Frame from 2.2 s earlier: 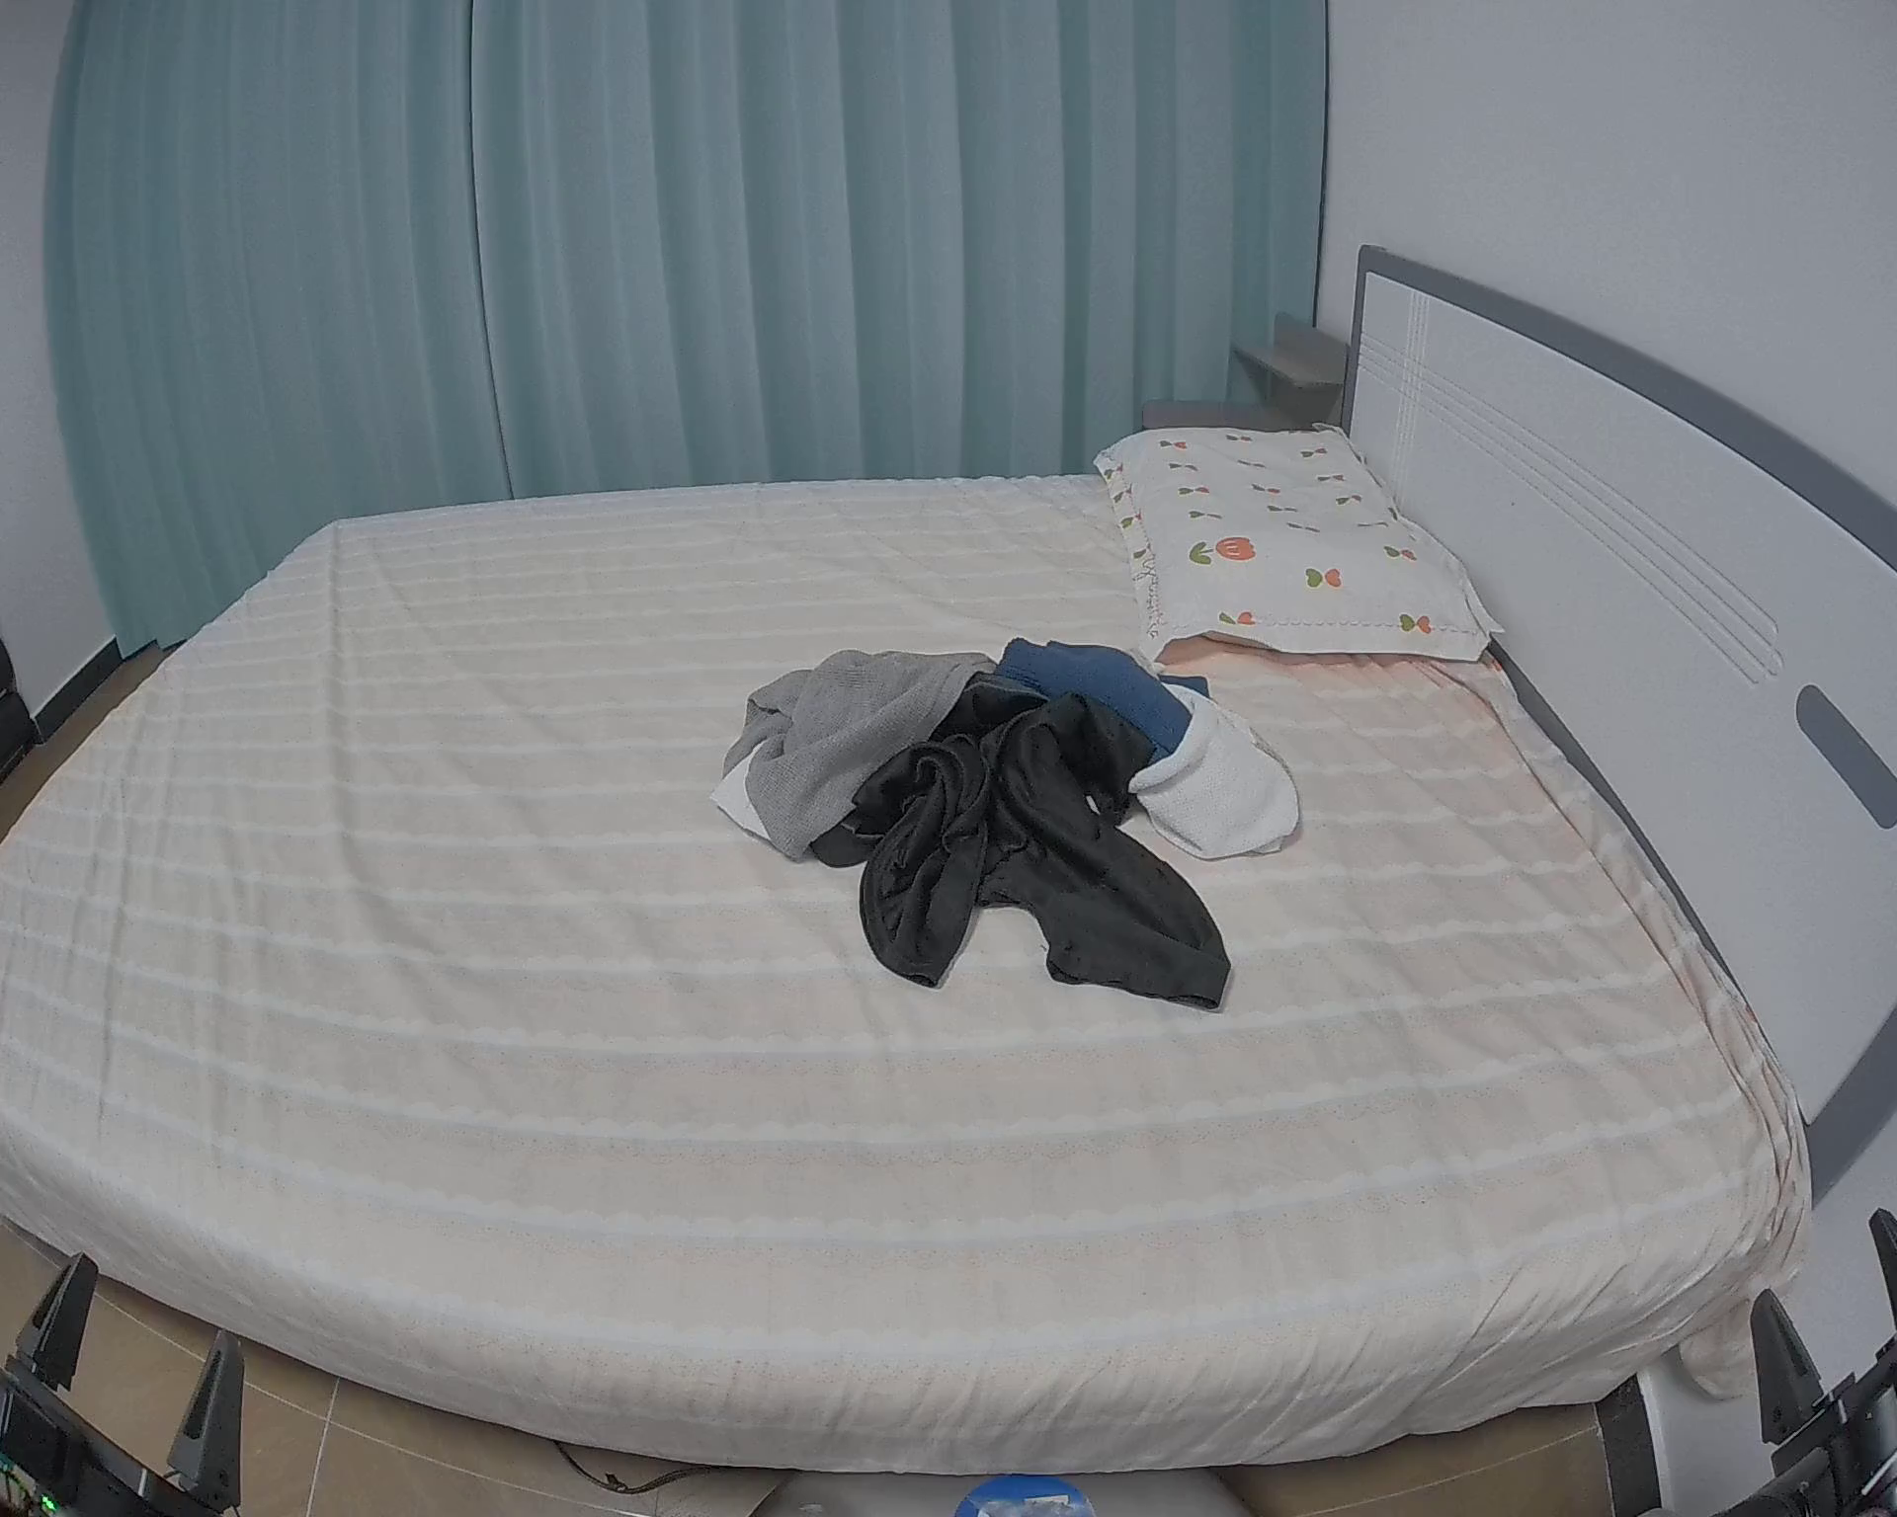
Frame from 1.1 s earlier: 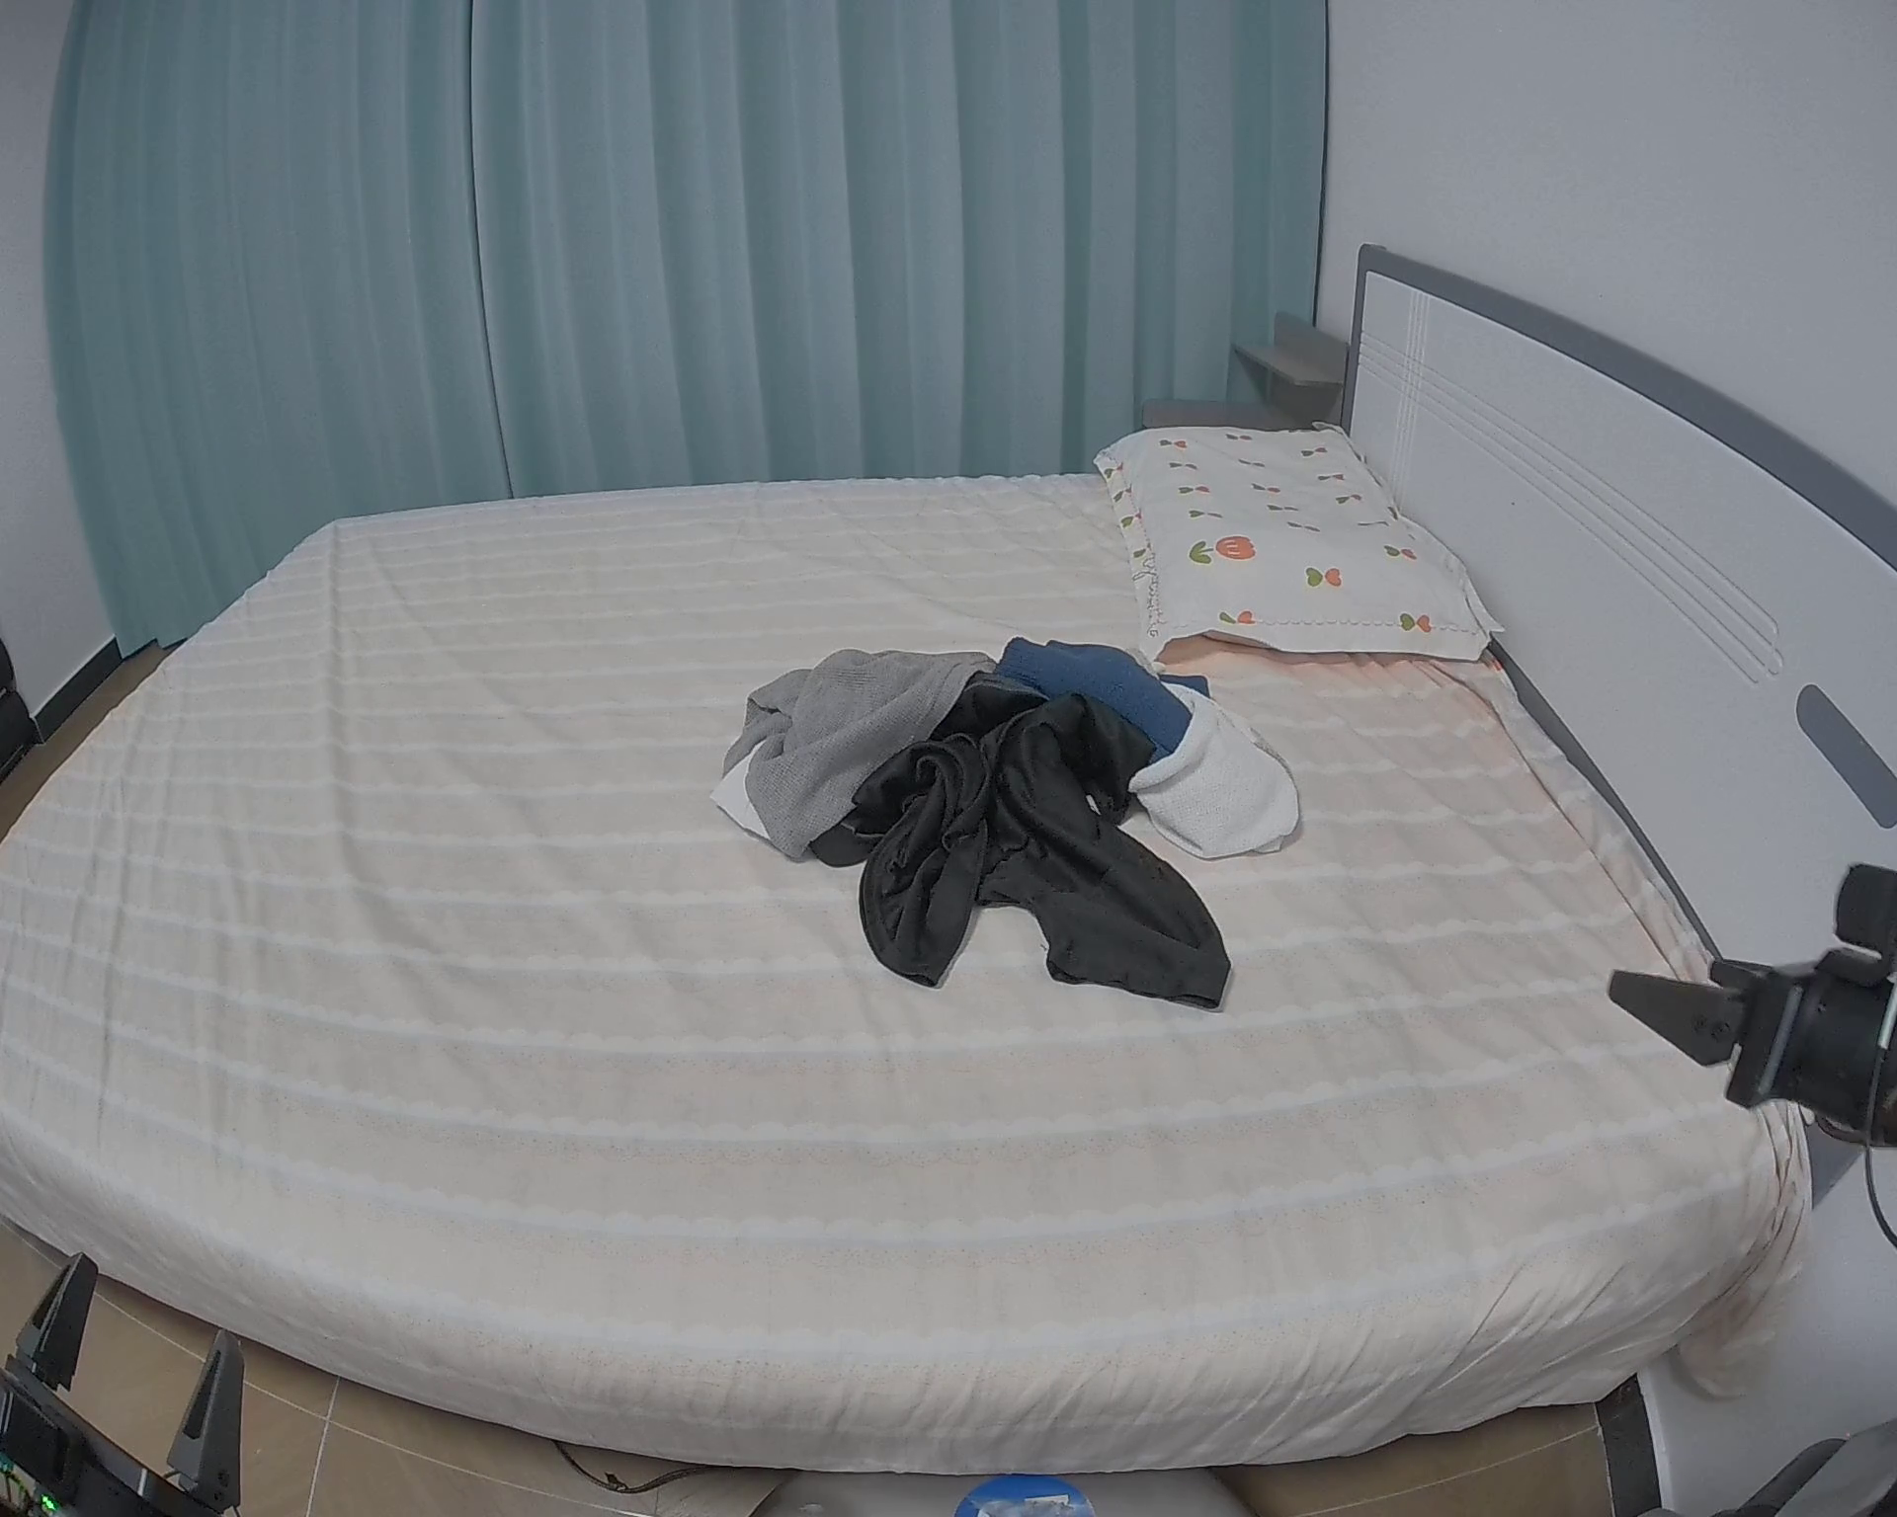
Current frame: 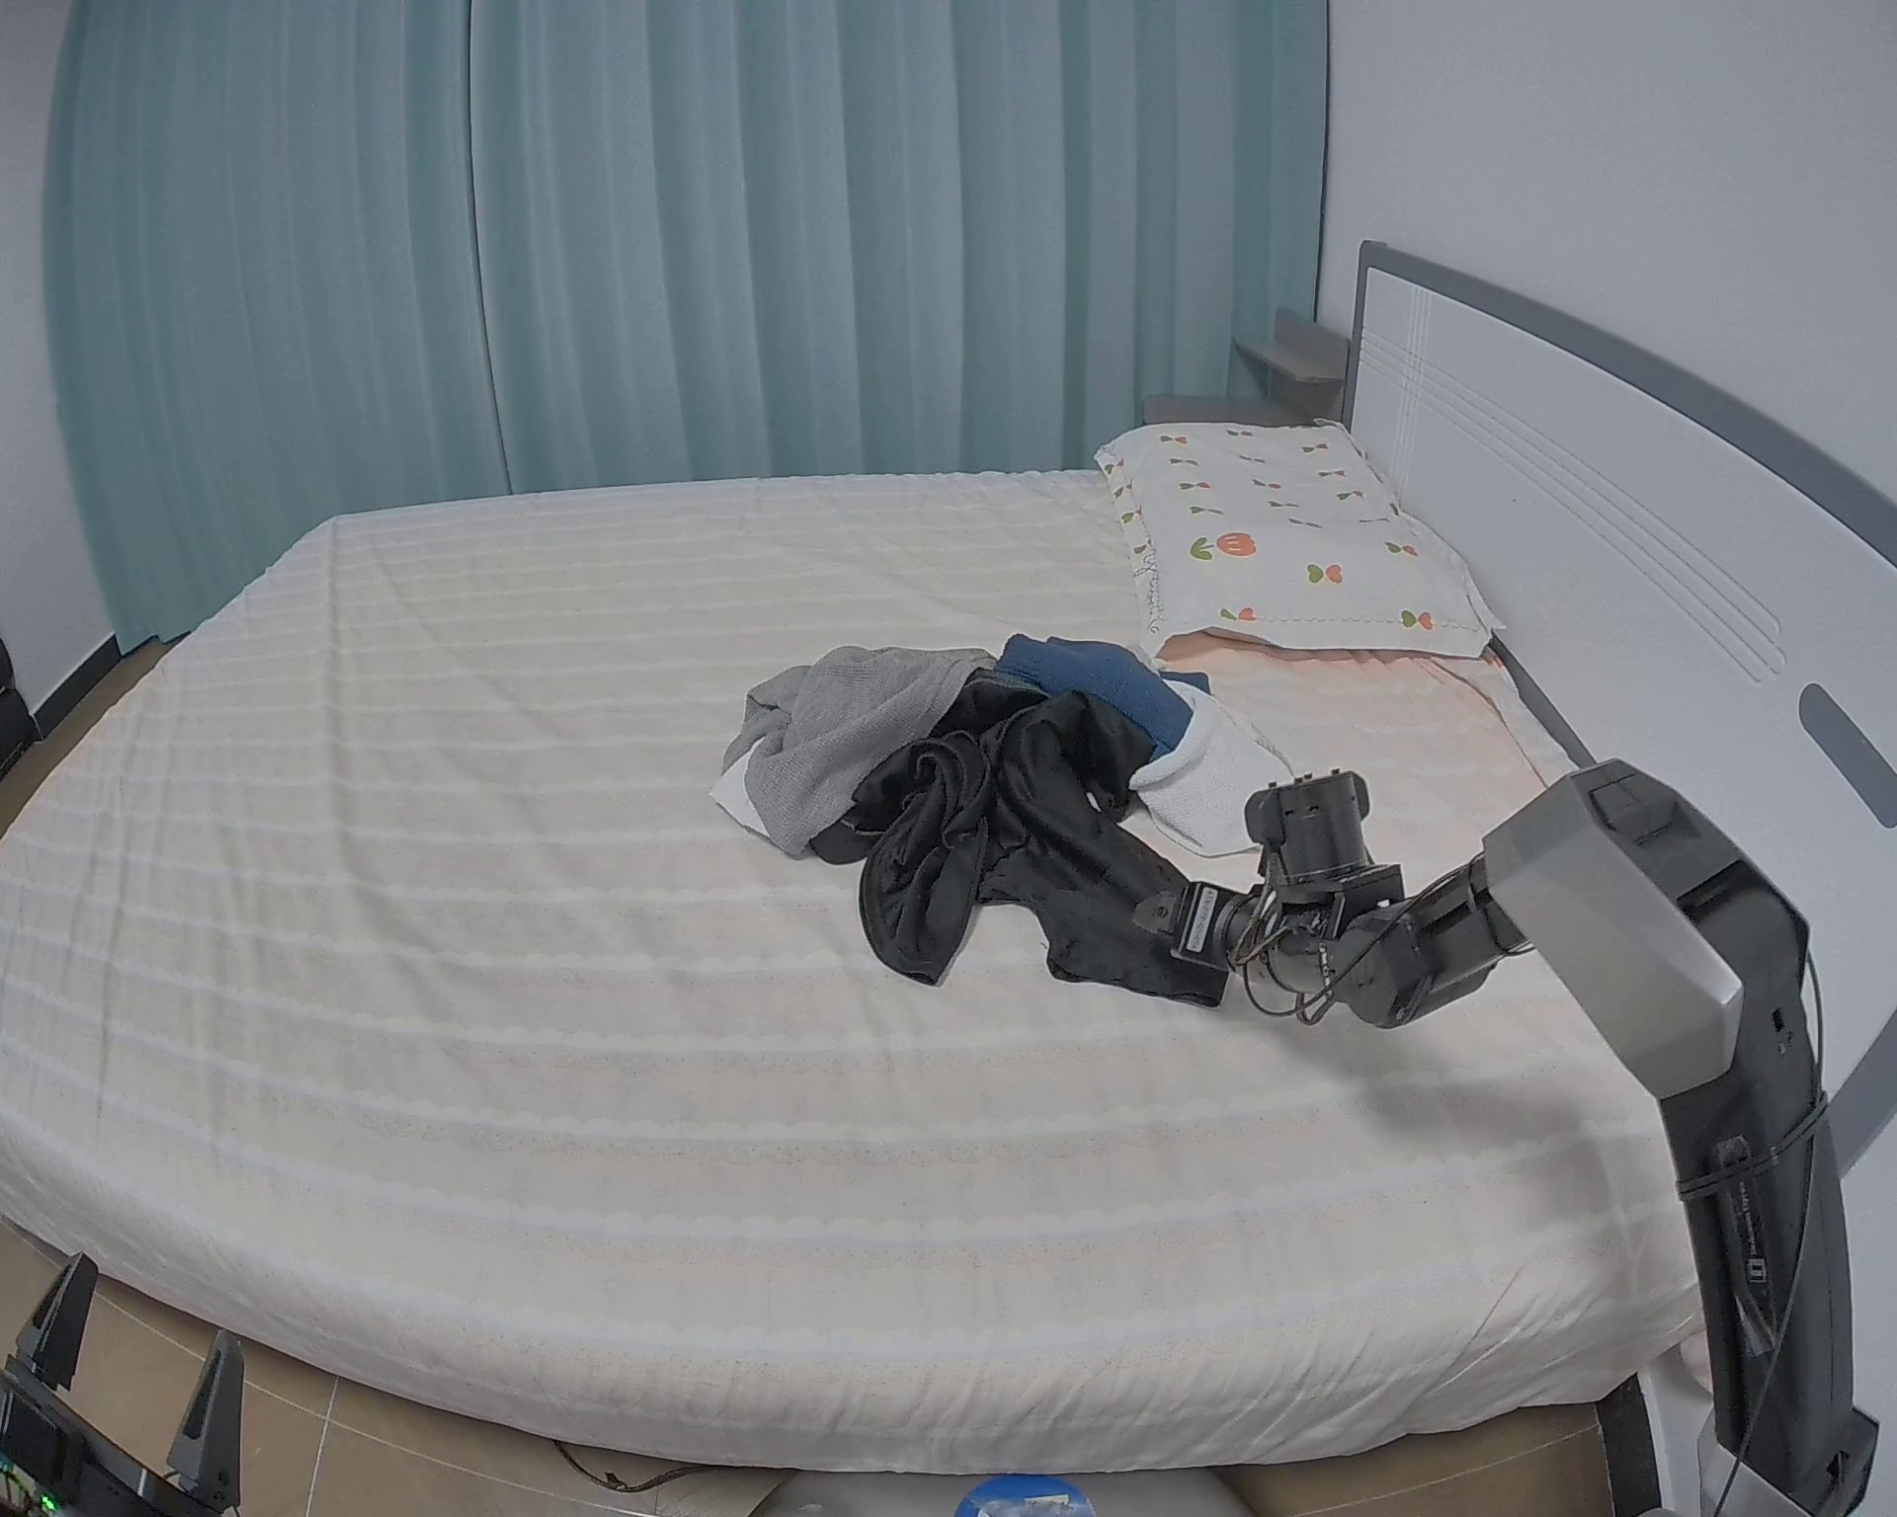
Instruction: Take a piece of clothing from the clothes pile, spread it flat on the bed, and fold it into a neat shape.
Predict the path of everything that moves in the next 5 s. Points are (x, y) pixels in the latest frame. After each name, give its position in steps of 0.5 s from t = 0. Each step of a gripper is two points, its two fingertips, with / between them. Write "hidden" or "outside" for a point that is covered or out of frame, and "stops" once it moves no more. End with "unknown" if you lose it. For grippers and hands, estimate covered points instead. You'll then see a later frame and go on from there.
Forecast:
black T-shirt: (1029, 838) (1029, 838) (1033, 841) (1071, 849) (1147, 859) (1223, 870) (1246, 837) (1208, 799) (1179, 801) (1181, 803) (1168, 827)
robot's left gripper: (93, 1262)/(229, 1338) (93, 1262)/(229, 1338) (93, 1262)/(229, 1338) (93, 1262)/(229, 1338) (56, 1222)/(184, 1304) (122, 1058)/(251, 1157) (474, 1028)/(621, 1107) (805, 1051)/(964, 1073) (890, 1110)/(1036, 1133) (925, 1086)/(1062, 1098) (917, 1062)/(925, 1062)
robot's right gripper: (1145, 907)/(1251, 940) (1129, 922)/(1206, 946) (1157, 934)/(1163, 938) (1214, 892)/(1219, 897) (1341, 684)/(1346, 692) (1403, 524)/(1406, 534) (1409, 410)/(1412, 421) (1276, 345)/(1281, 355) (1273, 336)/(1278, 345) (1301, 313)/(1306, 323) (1341, 369)/(1346, 378)

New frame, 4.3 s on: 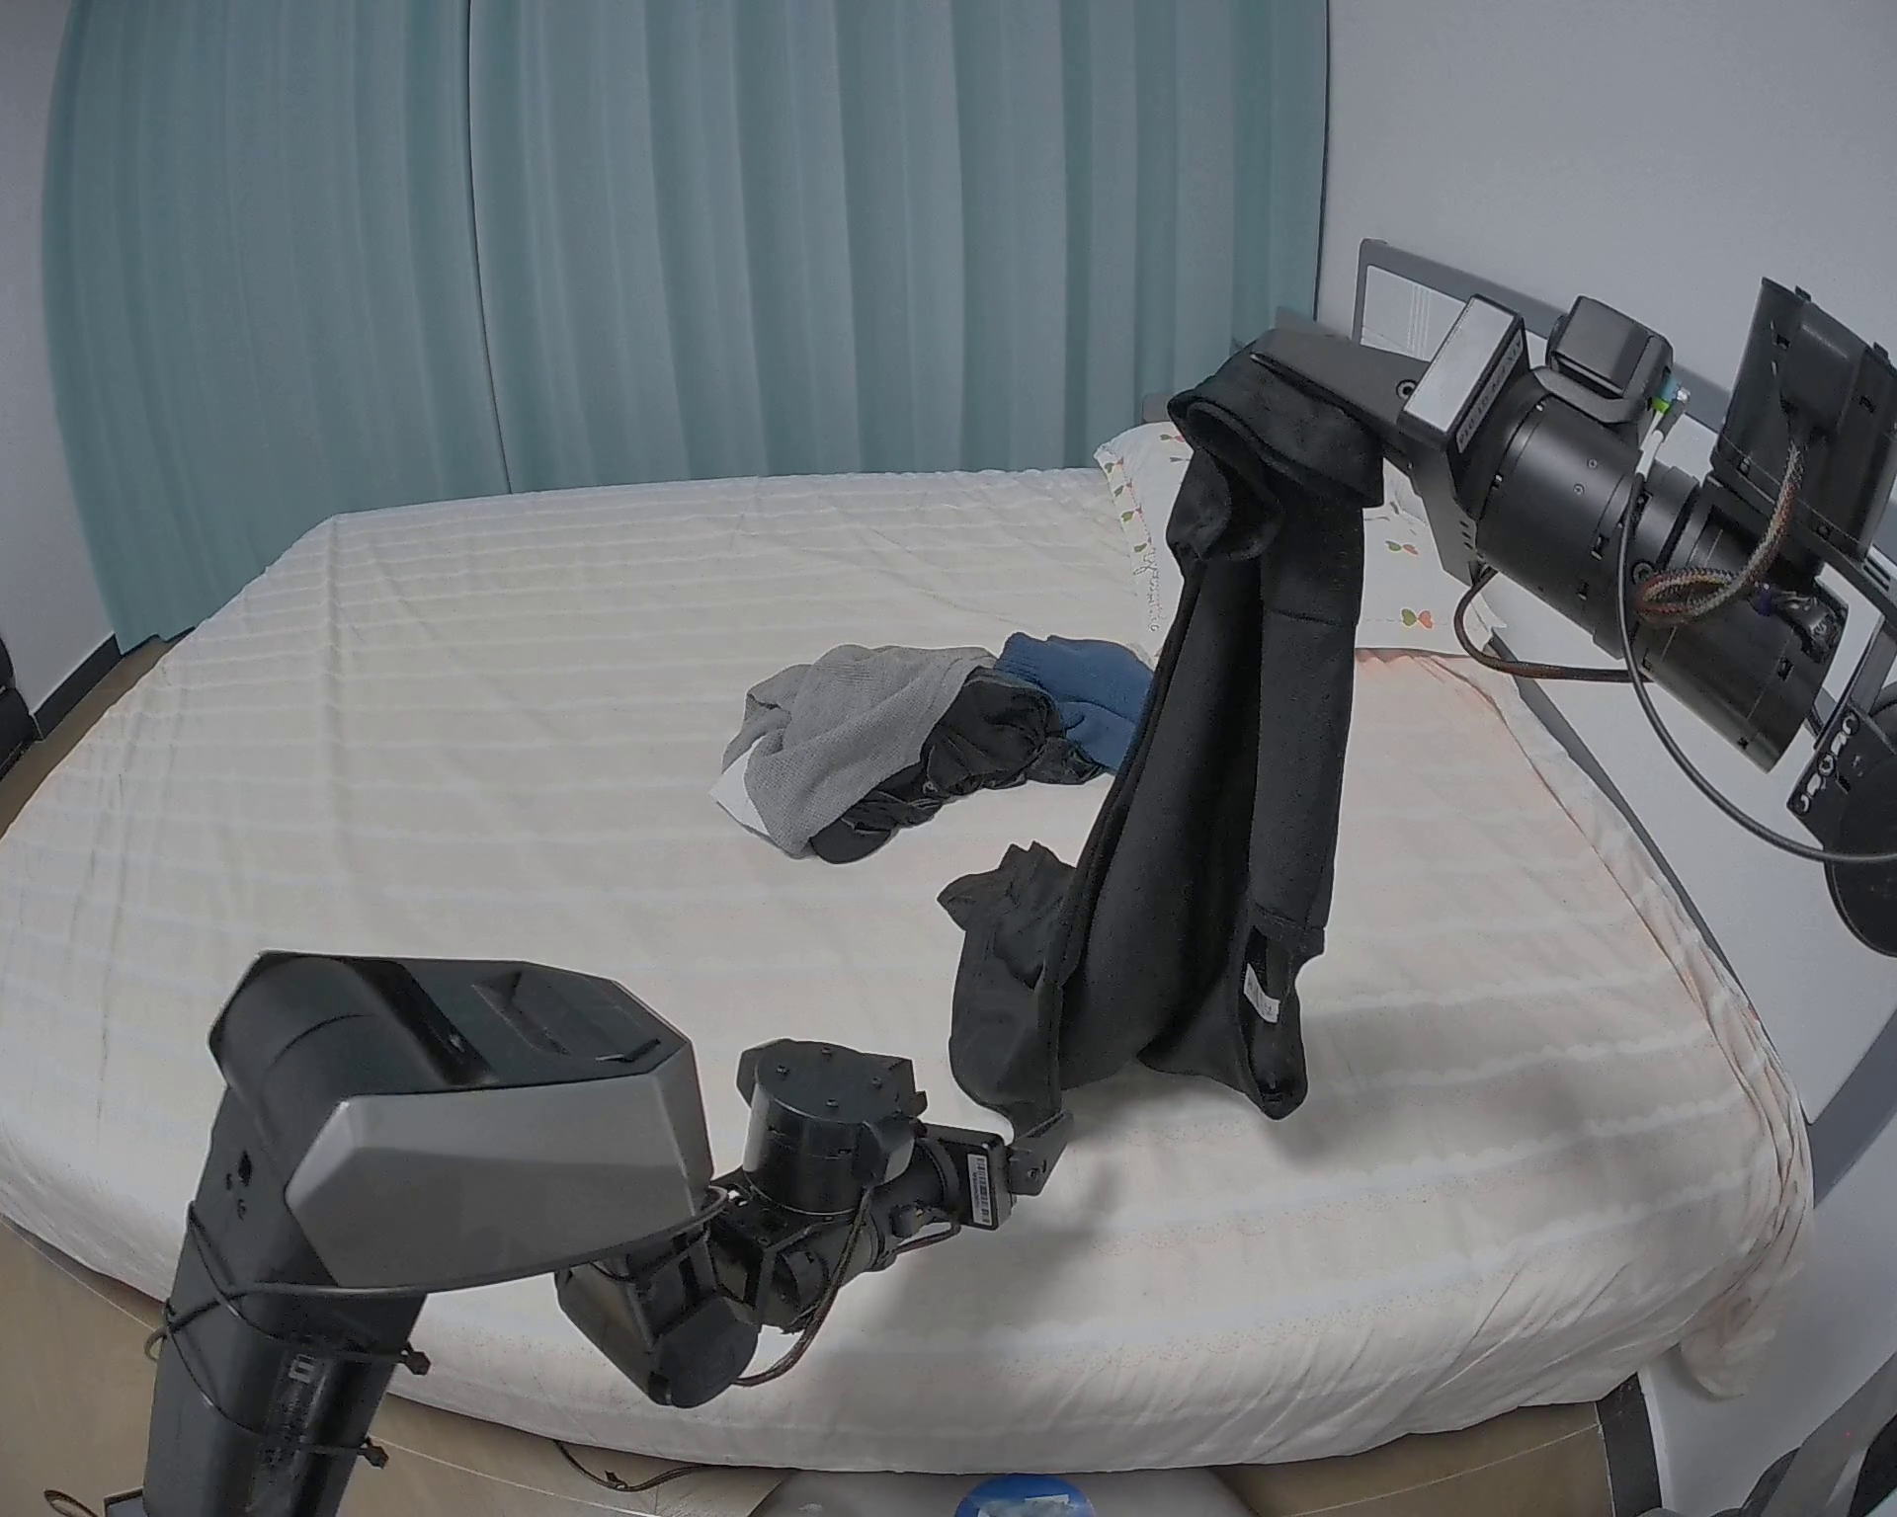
black T-shirt: (1186, 794) (1173, 817) (1160, 841) (1141, 880) (1094, 981) (1066, 1011) (1078, 1005) (1119, 1000) (1158, 998) (1181, 994) (1183, 988)
robot's left gripper: (919, 1099)/(1058, 1115) (945, 1079)/(968, 1079) (877, 931)/(885, 930) (783, 688)/(791, 683) (783, 885)/(790, 880) (804, 998)/(811, 992) (798, 982)/(804, 976) (780, 966)/(786, 960) (773, 954)/(778, 947) (758, 943)/(764, 936) (747, 941)/(752, 934)
robot's right gripper: (1284, 319)/(1289, 329) (1335, 337)/(1340, 347) (1301, 463)/(1307, 471) (1295, 381)/(1300, 389) (1253, 741)/(1259, 747) (1260, 843)/(1266, 849) (1260, 866)/(1265, 872) (1283, 839)/(1288, 845) (1293, 792)/(1299, 798) (1294, 769)/(1299, 775) (1289, 766)/(1293, 773)

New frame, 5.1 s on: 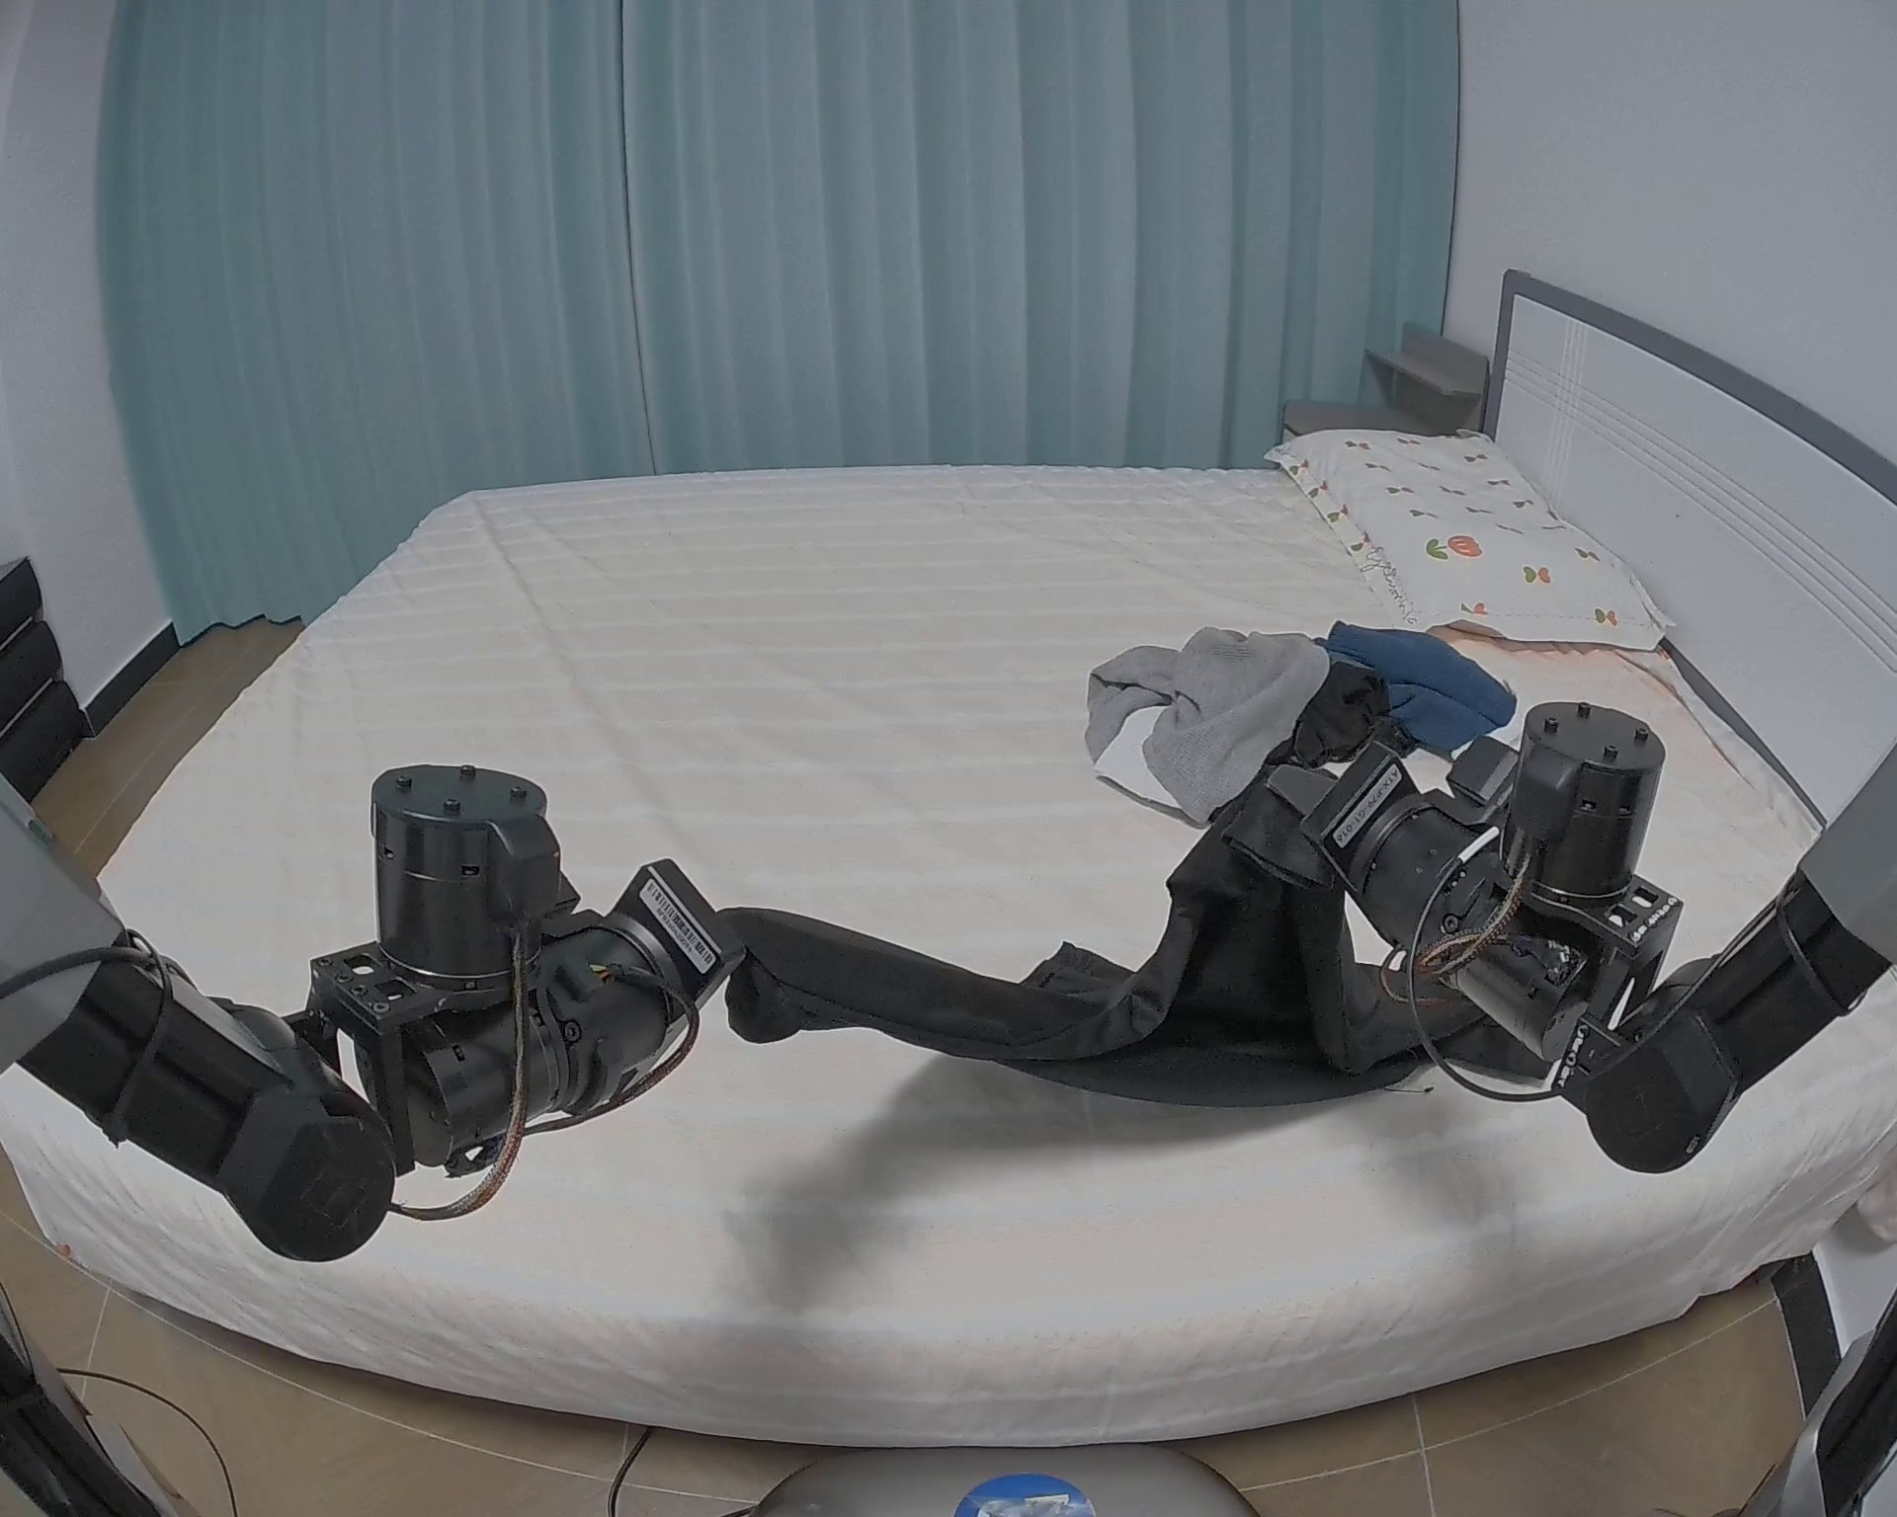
black T-shirt: (1183, 987) (1180, 1000) (1177, 1013) (1179, 1030) (1125, 922) (1088, 841) (1074, 926) (1061, 1081) (1053, 1151) stops
robot's left gripper: (742, 939)/(748, 932) (723, 948)/(728, 941) (712, 952)/(718, 945) (726, 1020)/(733, 1014) (608, 825)/(616, 816) (560, 555)/(567, 545) (711, 657)/(716, 650) (774, 865)/(780, 859) (756, 979)/(830, 902) (690, 947)/(767, 845) (666, 953)/(735, 850)
robot's right gripper: (1286, 762)/(1291, 769) (1251, 722)/(1256, 728) (1285, 768)/(1290, 774) (1390, 815)/(1395, 822) (1646, 534)/(1648, 546) (1609, 245)/(1613, 256) (1387, 412)/(1392, 419) (1264, 686)/(1269, 692) (1215, 782)/(1295, 857) (1314, 777)/(1388, 859) (1335, 849)/(1401, 936)

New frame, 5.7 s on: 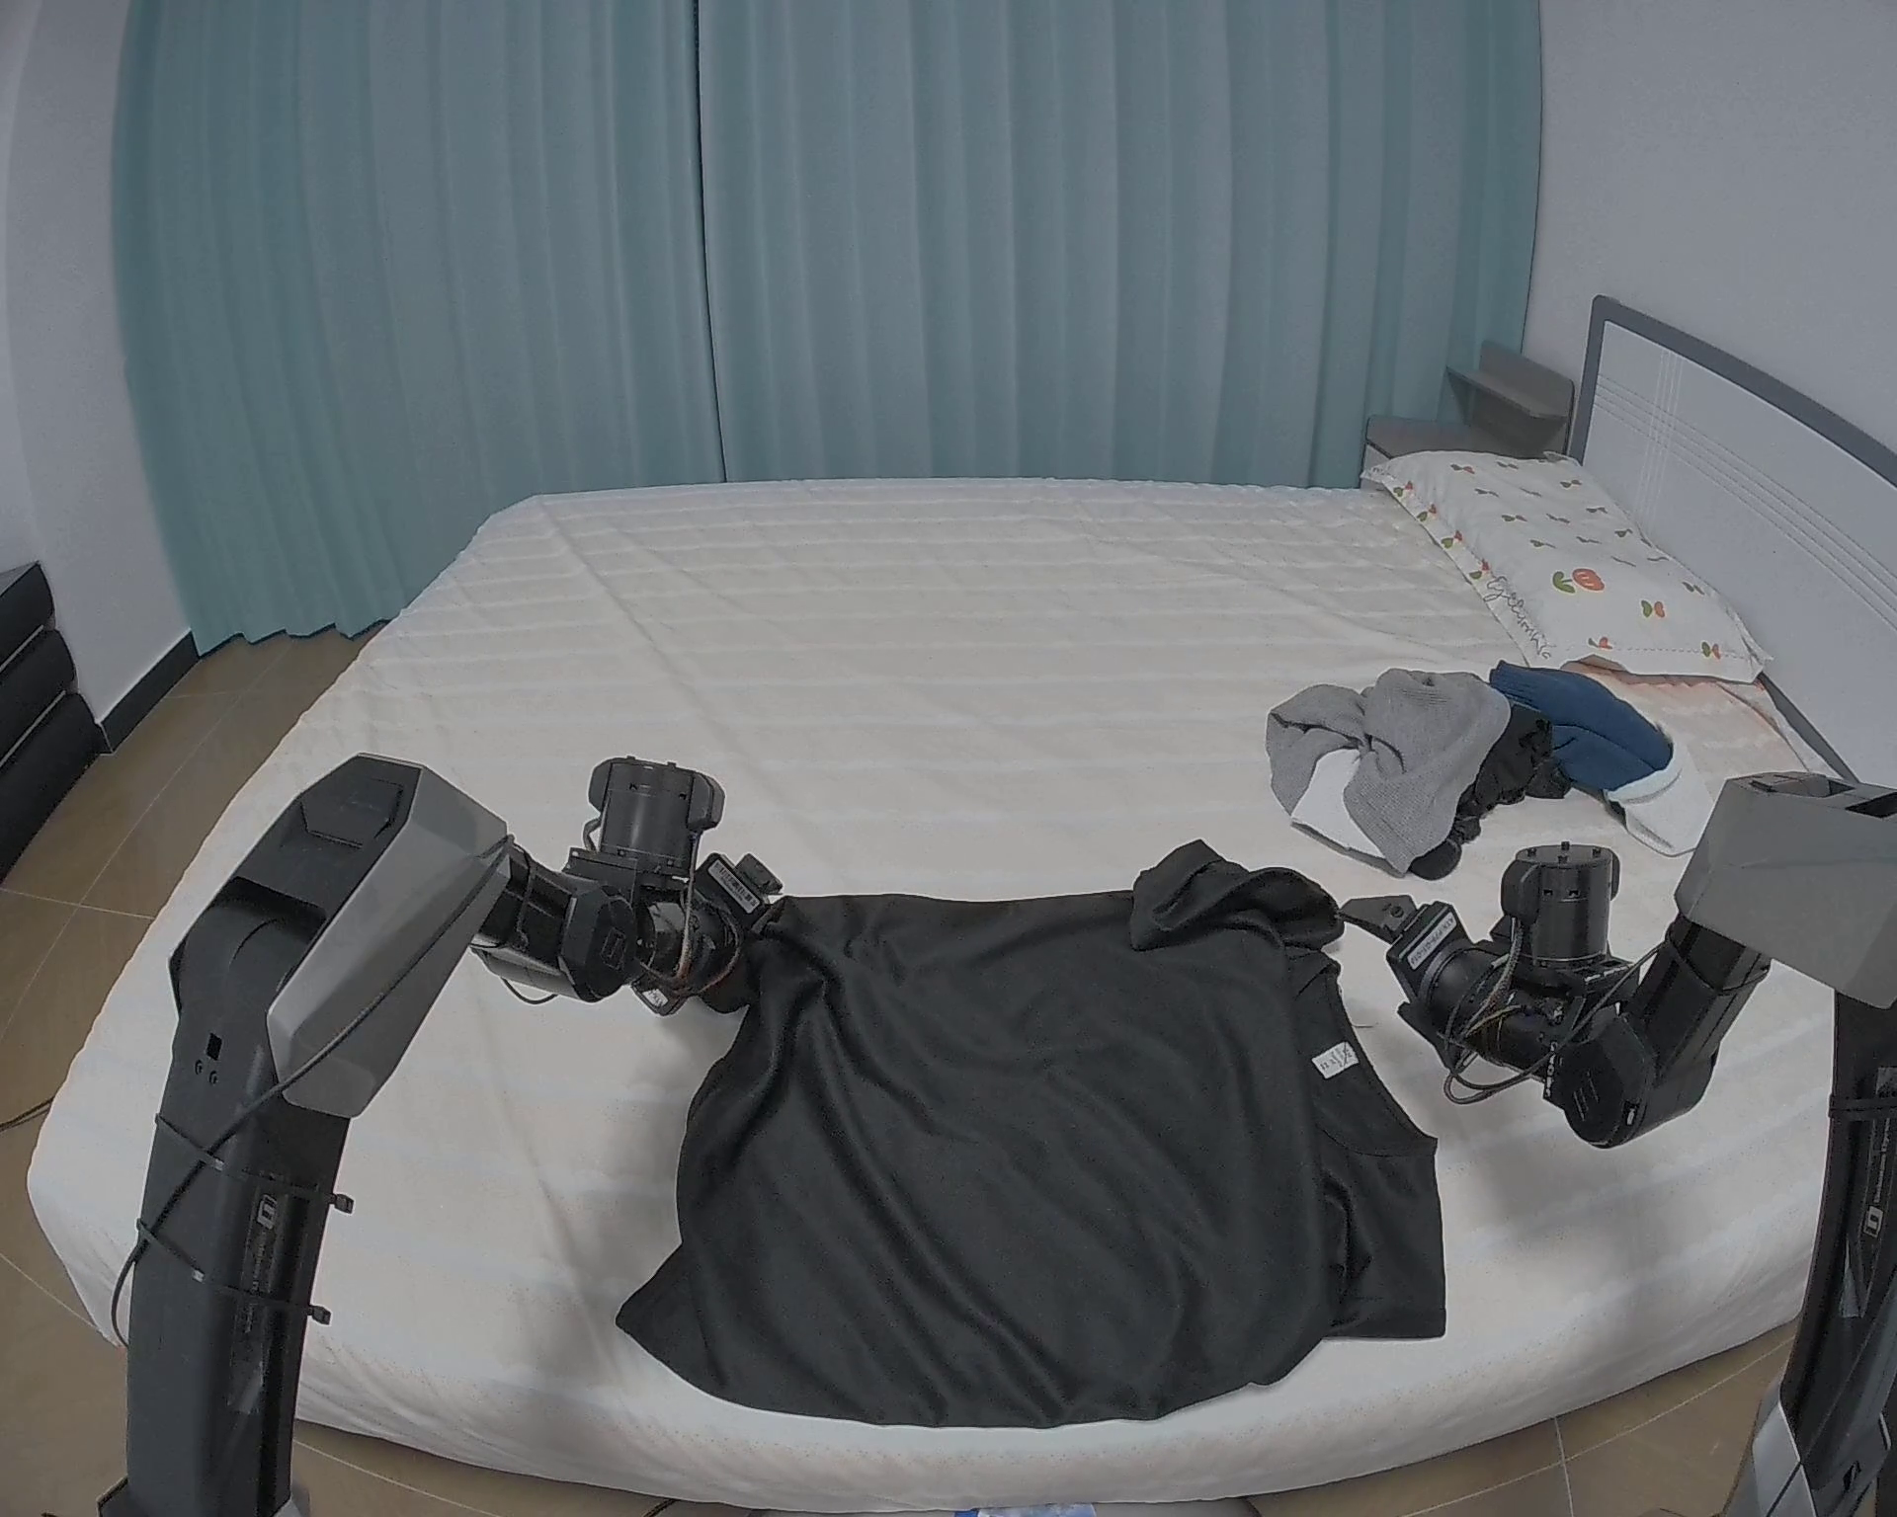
black T-shirt: (1052, 1153) (1040, 1140) (1027, 1128) (1020, 1120) (1020, 1120) (1020, 1108) (1021, 1062) (1023, 1017) stops
robot's left gripper: (689, 978)/(769, 891) (701, 892)/(706, 887) (681, 801)/(685, 797) (636, 895)/(714, 817) (618, 957)/(706, 874) (649, 1070)/(755, 974) (650, 1169)/(753, 1074) (627, 1205)/(726, 1118) (619, 1185)/(708, 1093) (625, 1171)/(712, 1079) (640, 1156)/(687, 1111)
robot's right gripper: (1352, 902)/(1406, 998) (1355, 918)/(1408, 1012) (1365, 923)/(1416, 1017) (1369, 930)/(1419, 1023) (1370, 940)/(1422, 1032) (1374, 959)/(1435, 1048) (1398, 1028)/(1458, 1114) stops

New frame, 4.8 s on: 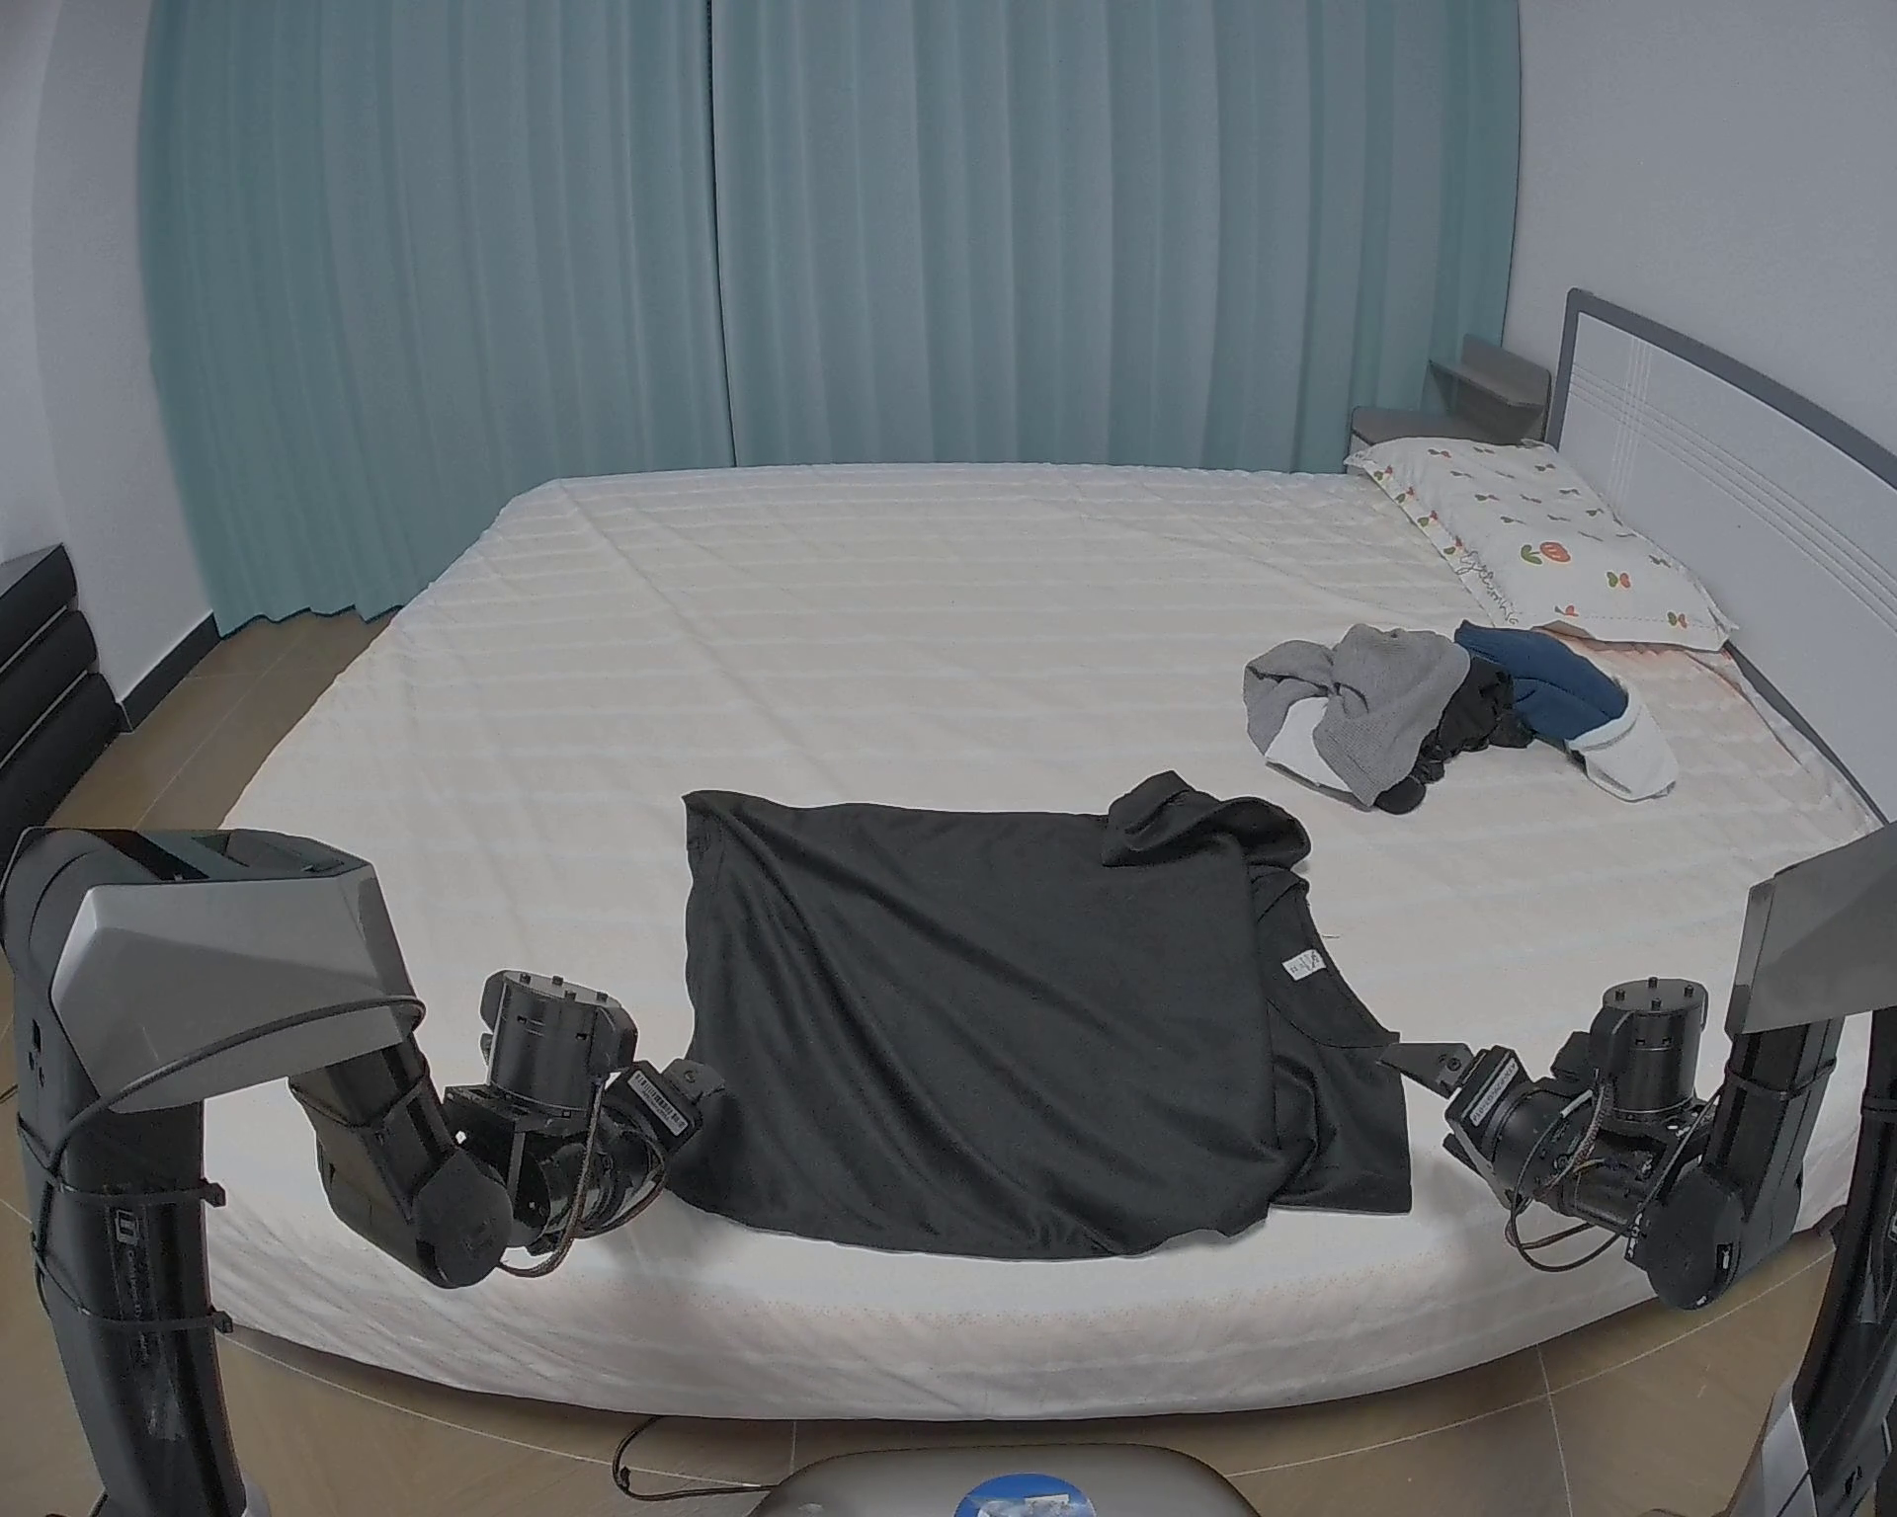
black T-shirt: (1023, 1013) (1018, 1014) (1013, 1016) (1010, 1014) (1005, 1008) (994, 997) (974, 979) stops
robot's left gripper: (624, 1173)/(712, 1084) (648, 1157)/(653, 1152) (604, 1210)/(610, 1207) (552, 1184)/(559, 1180) (526, 1145)/(532, 1140) (520, 1109)/(525, 1105) (525, 1120)/(530, 1116) (532, 1143)/(538, 1139) stops
robot's right gripper: (1393, 1043)/(1451, 1127) (1398, 1038)/(1456, 1123) (1410, 1034)/(1466, 1120) (1407, 1031)/(1466, 1112) (1360, 1025)/(1408, 1076) (1372, 944)/(1376, 947) (1333, 826)/(1337, 830) (1284, 812)/(1306, 832) (1293, 867)/(1361, 931) (1269, 971)/(1344, 1034) (1254, 1026)/(1305, 1058)

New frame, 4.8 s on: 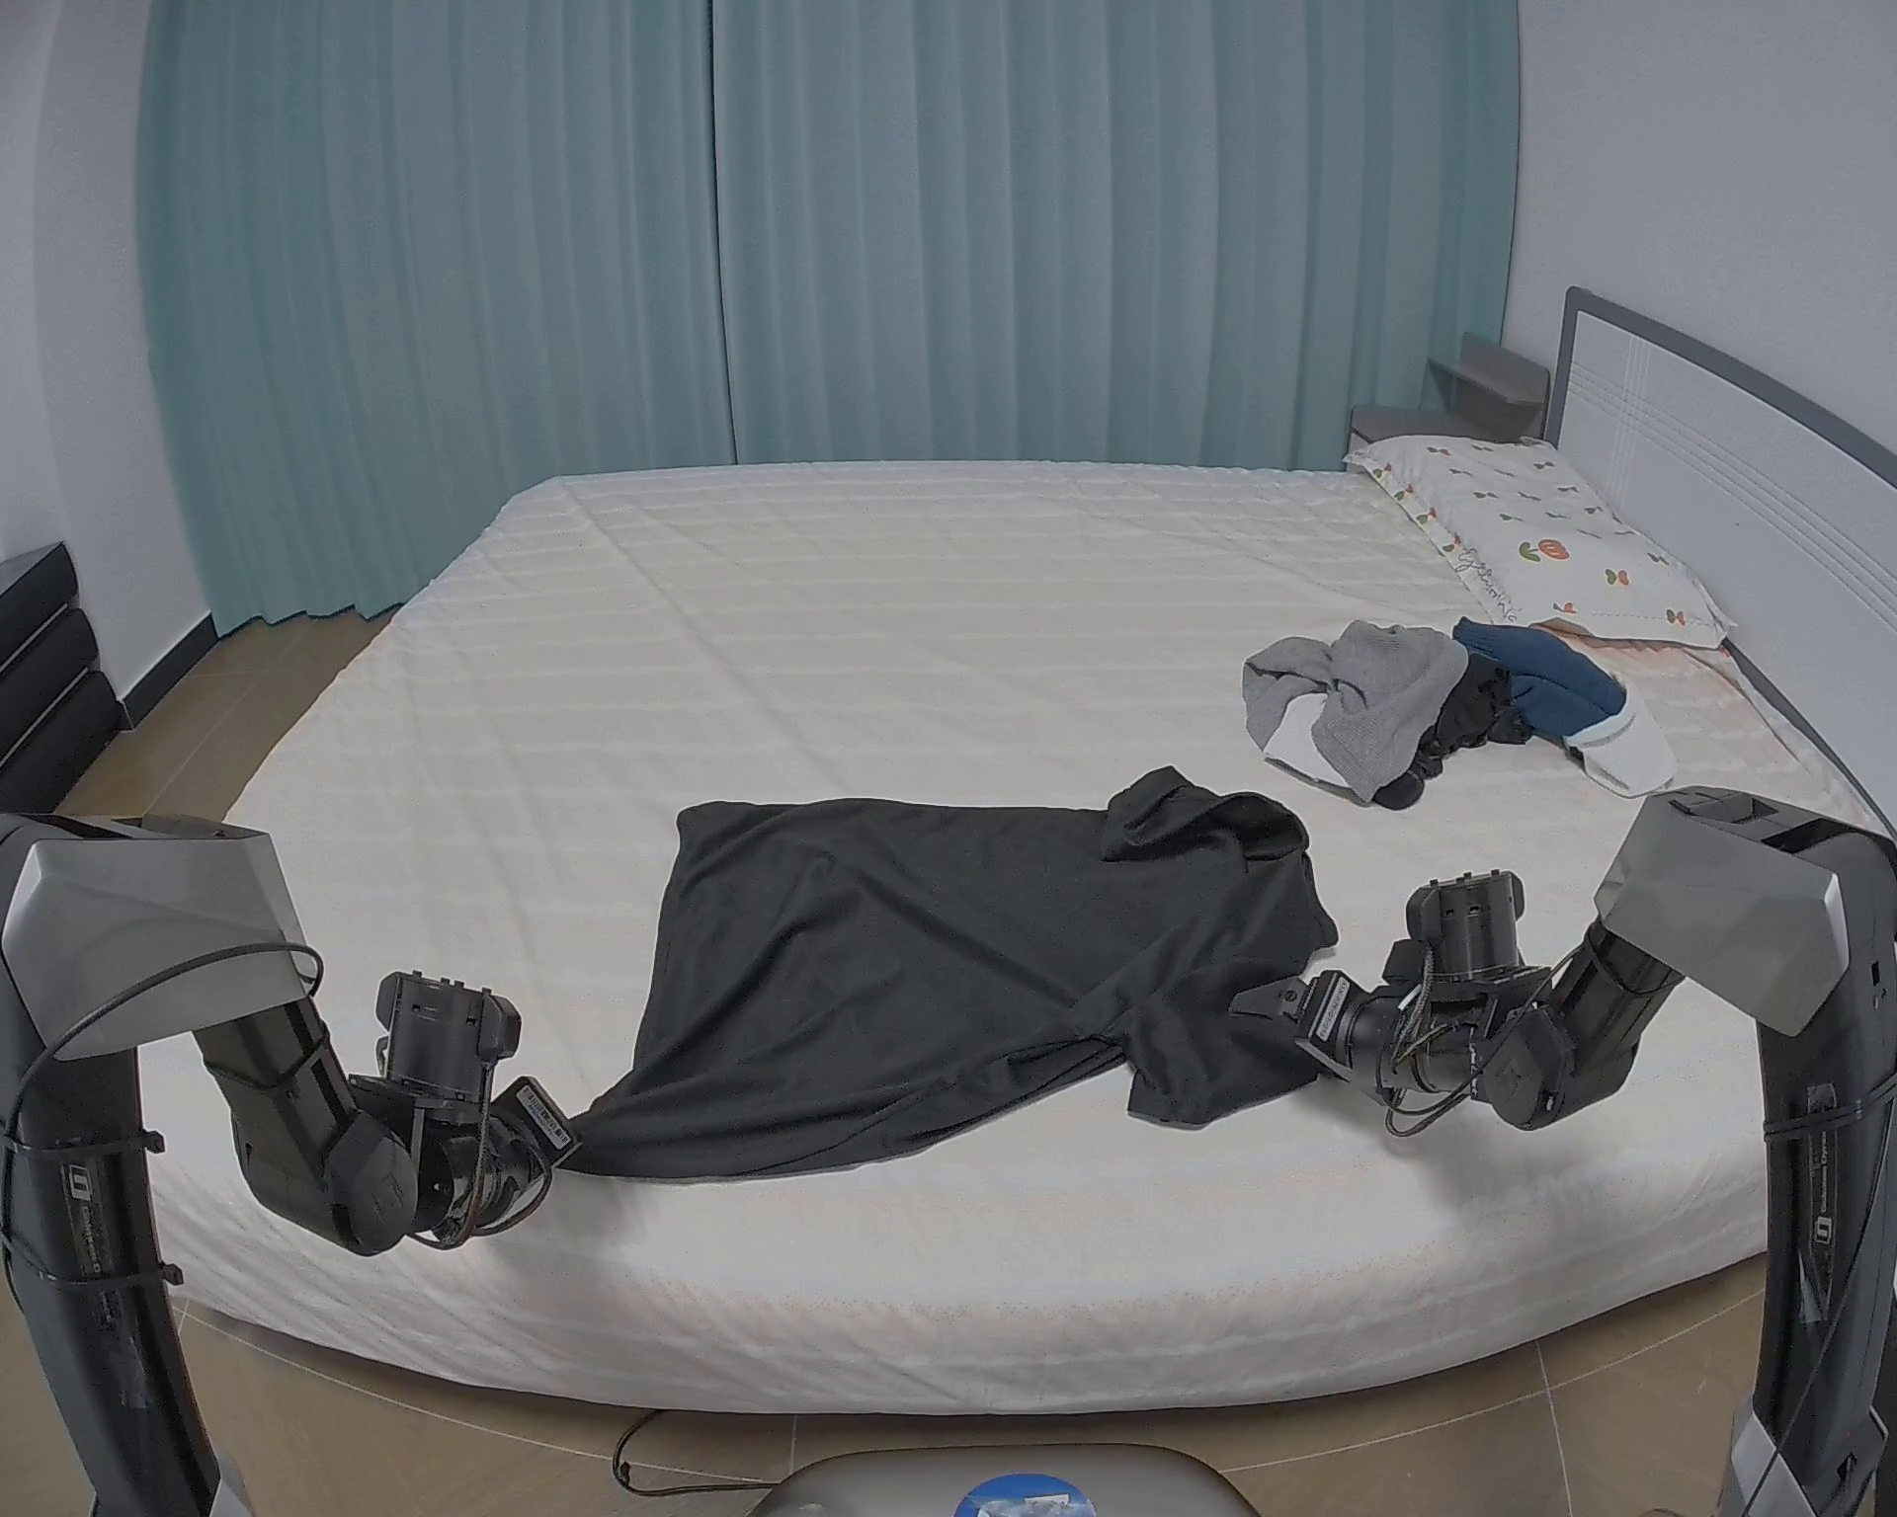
black T-shirt: (960, 969) (969, 975) (995, 1001) (1015, 1027) (1023, 1045) (1030, 1063) (1028, 1073) (1026, 1090) (1030, 1147) (1031, 1170) (1031, 1170)
robot's left gripper: (534, 1152)/(539, 1148) (535, 1157)/(540, 1153) (530, 1169)/(536, 1165) (536, 1253)/(543, 1251) (541, 1282)/(548, 1281) (499, 1292)/(615, 1258) (511, 1241)/(633, 1183) (537, 1204)/(648, 1127) (535, 1161)/(639, 1073) (547, 1033)/(636, 939) (603, 925)/(683, 843)
robot's right gripper: (1240, 993)/(1319, 1052) (1301, 1058)/(1306, 1062) (1407, 1079)/(1412, 1082) (1484, 1182)/(1490, 1184) (1473, 1254)/(1479, 1256) (1405, 1205)/(1494, 1242) (1392, 1046)/(1454, 1129) (1378, 1035)/(1425, 1132) (1369, 1048)/(1412, 1146) stops

